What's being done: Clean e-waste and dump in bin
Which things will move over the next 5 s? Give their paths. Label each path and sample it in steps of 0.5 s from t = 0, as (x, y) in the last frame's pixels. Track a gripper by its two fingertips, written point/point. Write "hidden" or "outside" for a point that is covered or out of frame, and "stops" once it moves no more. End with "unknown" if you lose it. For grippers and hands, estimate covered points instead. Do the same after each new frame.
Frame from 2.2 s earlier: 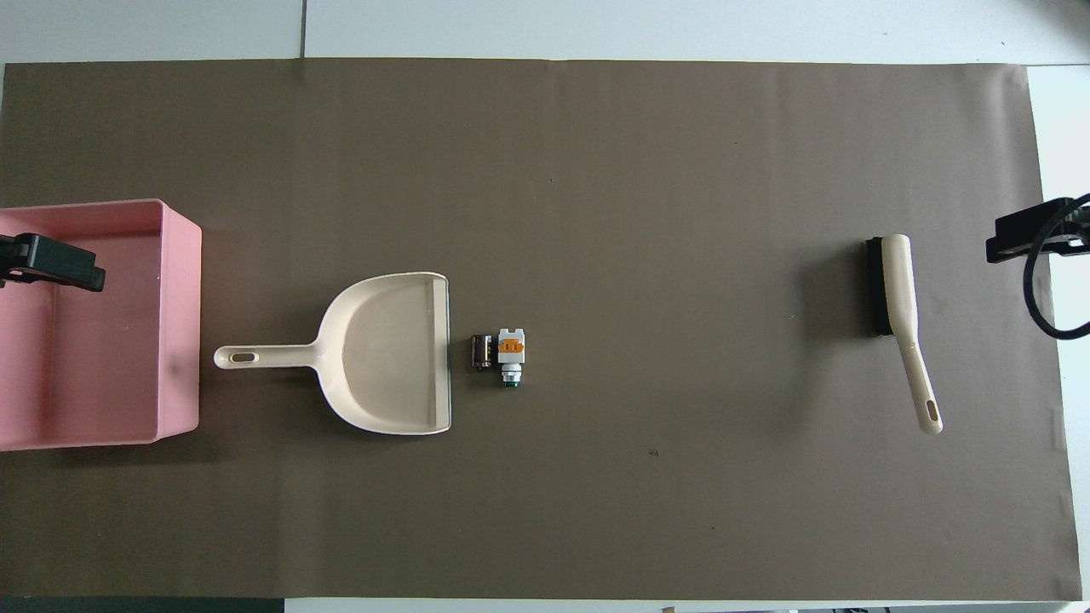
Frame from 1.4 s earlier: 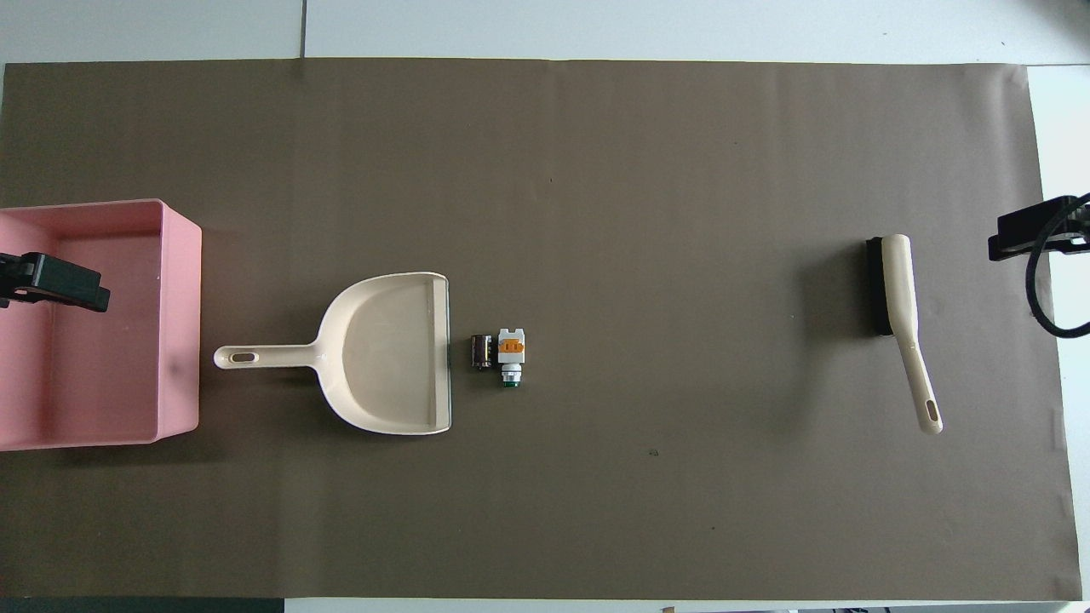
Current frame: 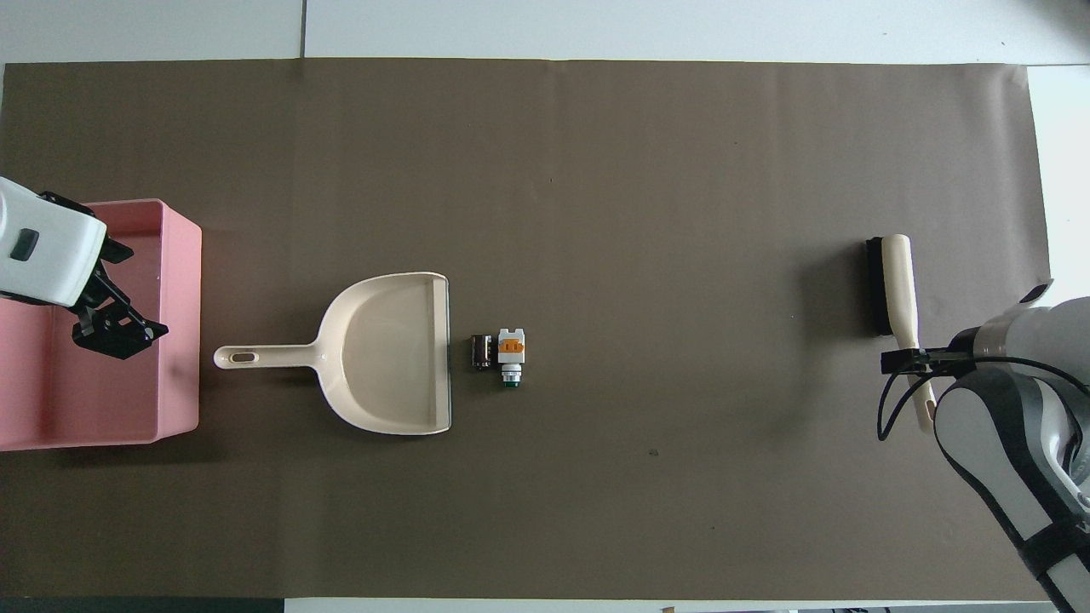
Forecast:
beige hand brush with black bristles: (903, 327) (903, 327) (903, 327) (903, 327) (897, 322) (838, 306) (717, 322) (640, 366) (587, 379) (498, 398) (423, 418)
black cylindrical capacitor: (482, 351) (482, 351) (482, 351) (482, 351) (482, 351) (482, 351) (482, 351) (482, 351) (482, 351) (439, 351) (373, 347)
white and orange switch with green button: (511, 356) (511, 356) (511, 356) (511, 356) (511, 356) (511, 356) (511, 356) (511, 356) (511, 356) (457, 370) (386, 383)
robot's left gripper: (152, 329)/(119, 258) (226, 347)/(212, 281) (254, 361)/(246, 300) (284, 379)/(277, 321) (295, 383)/(289, 327) (296, 365)/(294, 342) (292, 361)/(290, 339) (287, 363)/(286, 341) (300, 360)/(300, 338) (303, 361)/(303, 339) (312, 360)/(312, 338)
robot's right gripper: (952, 367)/(887, 366) (951, 377)/(889, 376) (945, 375)/(889, 374) (941, 375)/(890, 374) (915, 370)/(898, 369) (859, 345)/(840, 344) (723, 375)/(704, 374) (645, 428)/(627, 428) (608, 433)/(590, 435) (519, 447)/(501, 450) (425, 466)/(407, 468)

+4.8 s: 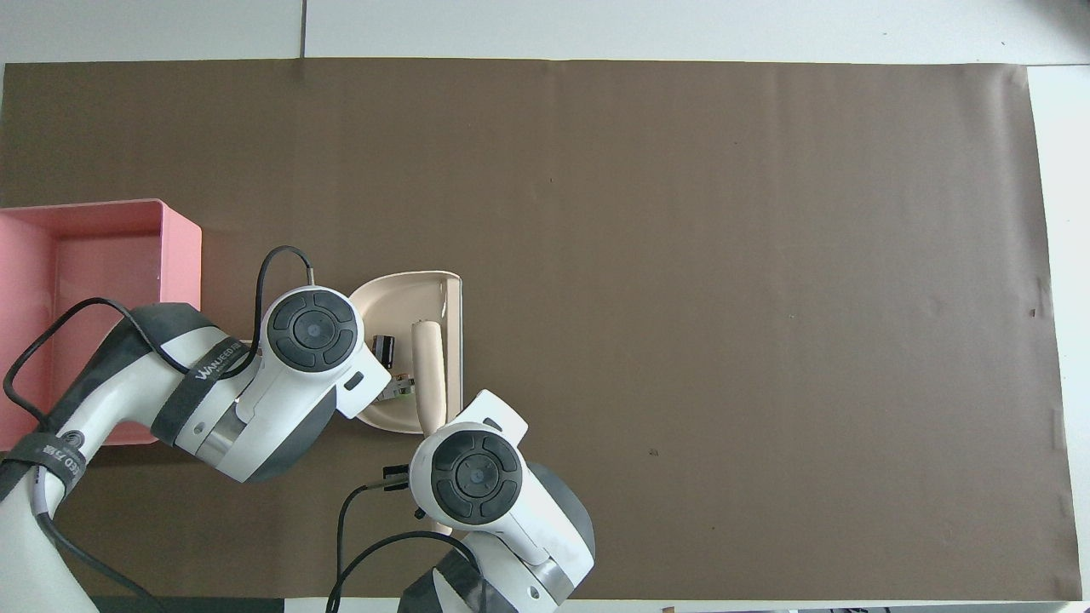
beige dustpan: (363, 351) (361, 344) (352, 341) (296, 328) (143, 286) (29, 290) (8, 312) (4, 320) (0, 318) (0, 324) (0, 330)
beige hand brush with black bristles: (434, 419) (410, 416) (503, 387) (806, 293) (902, 306) (898, 322) stops
black cylindrical capacitor: (383, 351) (358, 342) (350, 338) (293, 326) (152, 289) (46, 283) hidden hidden hidden hidden hidden
white and orange switch with green button: (388, 388) (383, 375) (378, 372) (316, 363) (179, 327) (49, 331) (3, 349) hidden hidden (118, 342) (128, 337)
robot's left gripper: (307, 361)/(307, 339) (305, 353)/(305, 332) (304, 351)/(304, 330) (236, 336)/(238, 313) (82, 306)/(81, 280) outside outside outside outside outside outside
robot's right gripper: (450, 468)/(432, 471) (420, 463)/(401, 465) (514, 441)/(492, 442) (820, 350)/(798, 349) (922, 356)/(903, 357) (913, 373)/(895, 373) (912, 371)/(894, 373) (944, 349)/(888, 355) (1001, 258)/(919, 271) (1082, 248)/(980, 233) outside/(1015, 246)

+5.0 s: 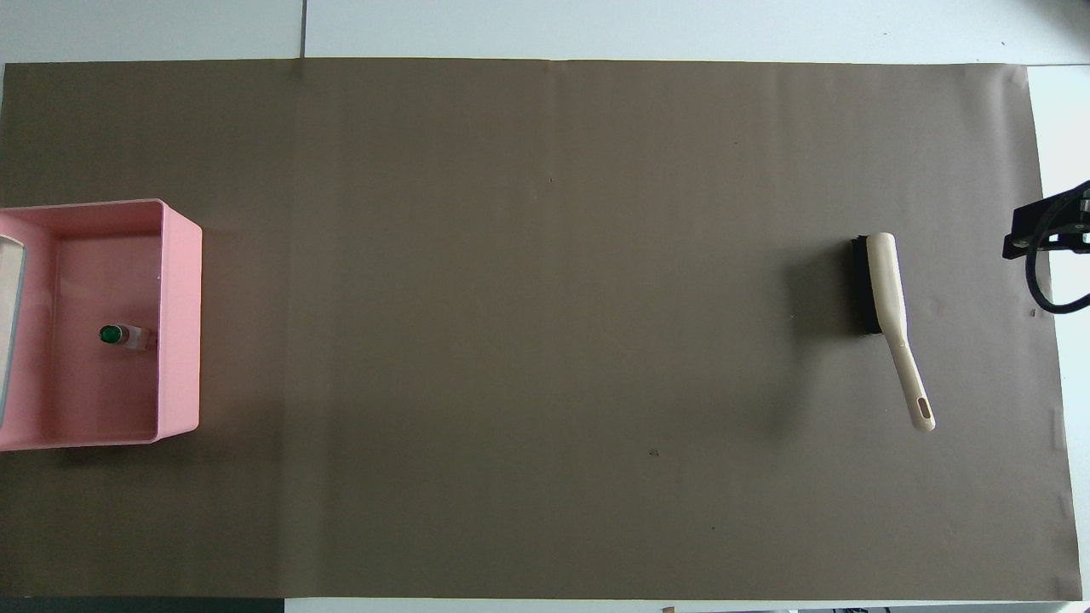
beige dustpan: (0, 330) (75, 325) (253, 340) (344, 333) (364, 332) stops
robot's left gripper: outside outside (187, 350)/(191, 325) (286, 340)/(288, 317) (307, 338)/(308, 316) (308, 344)/(310, 311) (248, 371)/(232, 306) (196, 375)/(139, 334) (143, 304)/(65, 295) (38, 268)/outside (29, 266)/outside
robot's right gripper: outside/(1015, 246) outside/(1004, 251) outside/(990, 252) (1086, 262)/(982, 254) (1086, 262)/(982, 255) (1059, 262)/(960, 254) (1060, 246)/(962, 239) (1064, 249)/(964, 242) (1068, 257)/(968, 254) stops

